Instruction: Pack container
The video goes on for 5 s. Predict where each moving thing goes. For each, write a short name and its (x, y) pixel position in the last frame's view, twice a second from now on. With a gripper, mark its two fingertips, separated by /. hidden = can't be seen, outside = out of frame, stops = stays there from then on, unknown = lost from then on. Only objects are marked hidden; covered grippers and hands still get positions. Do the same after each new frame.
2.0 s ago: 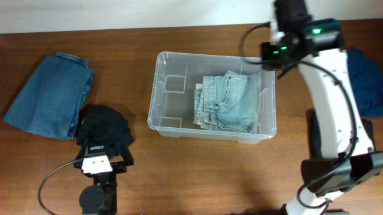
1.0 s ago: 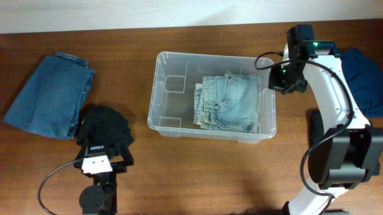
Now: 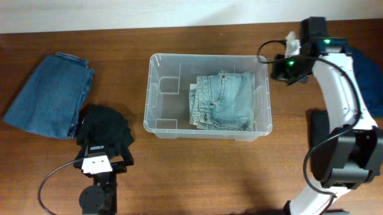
dark teal folded garment: (359, 83) (359, 83) (359, 83) (359, 83) (359, 83) (359, 83) (358, 82) (357, 81) (356, 78) (351, 74) (341, 65)
robot's right gripper: (272, 76)/(275, 77) (314, 83)/(330, 90) (354, 78)/(379, 97) (360, 70)/outside (378, 81)/outside (364, 93)/(376, 117) (361, 96)/(373, 120) (361, 91)/(369, 109) (365, 96)/(369, 104) (367, 100)/(367, 101) (366, 89)/(367, 89)

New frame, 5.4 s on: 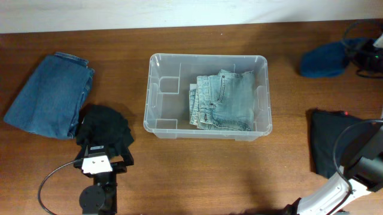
dark teal folded garment: (334, 59) (324, 26) (248, 29) (194, 96) (186, 104) (181, 103) (177, 102) (174, 100) (176, 100) (175, 97) (176, 97)
robot's right gripper: (347, 50)/(347, 50) (329, 17)/(329, 17) (251, 23)/(251, 23) (202, 91)/(202, 91) (194, 95)/(194, 95) (190, 76)/(190, 76) (190, 80)/(190, 80) (181, 99)/(181, 99) (183, 97)/(183, 97) (179, 82)/(179, 81) (181, 74)/(180, 70)

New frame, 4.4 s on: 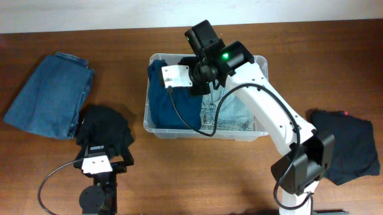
robot's right gripper: (179, 83)/(179, 82) (182, 77)/(181, 74) (183, 72)/(187, 44) (191, 73)/(195, 68) (185, 95)/(188, 92) (183, 89)/(184, 88) (184, 95)/(187, 92) (173, 117)/(182, 111) (168, 114)/(187, 101) (248, 68)/(276, 66) (353, 89)/(378, 110)

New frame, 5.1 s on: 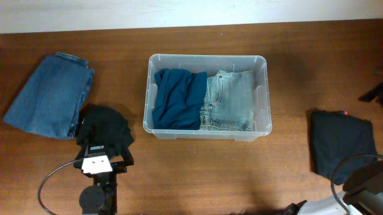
black folded garment with red tag: (343, 146) (343, 146) (343, 146) (343, 146) (341, 139) (339, 133) (328, 120) (284, 82) (241, 44) (227, 80) (235, 95)
robot's right gripper: (362, 99)/outside (355, 148)/(368, 176) (352, 156)/(363, 184) (352, 154)/(363, 182) (353, 160)/(354, 161) (348, 154)/(348, 154) (357, 121)/(357, 122) (334, 61)/(335, 61) (249, 46)/(250, 46) (229, 77)/(229, 77) (242, 91)/(243, 90)

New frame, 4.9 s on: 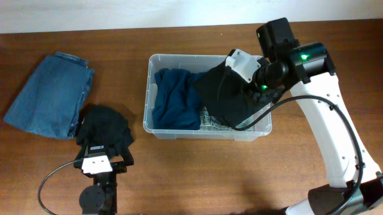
black folded garment with red tag: (235, 93) (238, 103) (234, 107) (232, 106) (231, 103) stops
robot's right gripper: (240, 88)/(240, 88) (250, 97)/(250, 97) (242, 107)/(242, 106) (236, 104)/(236, 104) (232, 105)/(235, 83) (228, 86)/(237, 67) (228, 75)/(237, 69) (219, 88)/(233, 80) (217, 89)/(232, 81) (213, 96)/(235, 85) (214, 64)/(240, 52)

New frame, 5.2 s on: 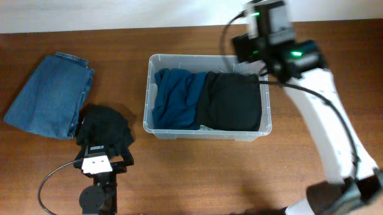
robot's left gripper: (88, 139)/(121, 135) (88, 139)/(121, 135) (88, 139)/(121, 135) (88, 139)/(121, 135) (88, 139)/(121, 135) (88, 139)/(121, 135) (88, 139)/(121, 135) (102, 136)/(135, 138) (102, 141)/(133, 140) (86, 134)/(119, 124) (87, 133)/(116, 121)
robot's right gripper: (243, 41)/(276, 30) (355, 56)/outside (378, 63)/outside stops

